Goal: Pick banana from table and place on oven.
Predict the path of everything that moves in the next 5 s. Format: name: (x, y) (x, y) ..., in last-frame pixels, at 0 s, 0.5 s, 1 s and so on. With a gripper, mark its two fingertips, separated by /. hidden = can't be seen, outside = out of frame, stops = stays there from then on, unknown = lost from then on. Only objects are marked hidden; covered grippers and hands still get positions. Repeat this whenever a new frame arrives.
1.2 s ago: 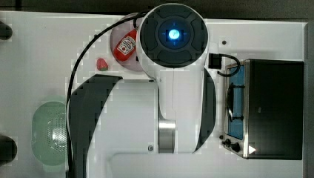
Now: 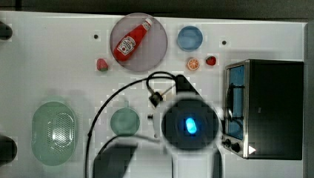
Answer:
peeled yellow banana: (164, 105) (164, 105) (164, 105) (164, 105) hidden hidden hidden (180, 112) hidden hidden hidden
gripper: (179, 129)/(159, 104) (175, 122)/(160, 103) (177, 116)/(164, 98) (175, 115)/(163, 99) (164, 112)/(159, 106) (166, 106)/(162, 101) (168, 105)/(162, 98) (178, 113)/(171, 104) (227, 119)/(221, 109) (275, 120)/(269, 112) (288, 122)/(279, 116)

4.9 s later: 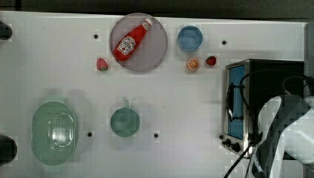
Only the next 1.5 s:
gripper: (288, 122)/(279, 115) (289, 124)/(269, 111) (298, 115)/(272, 99) (275, 104)/(246, 87)

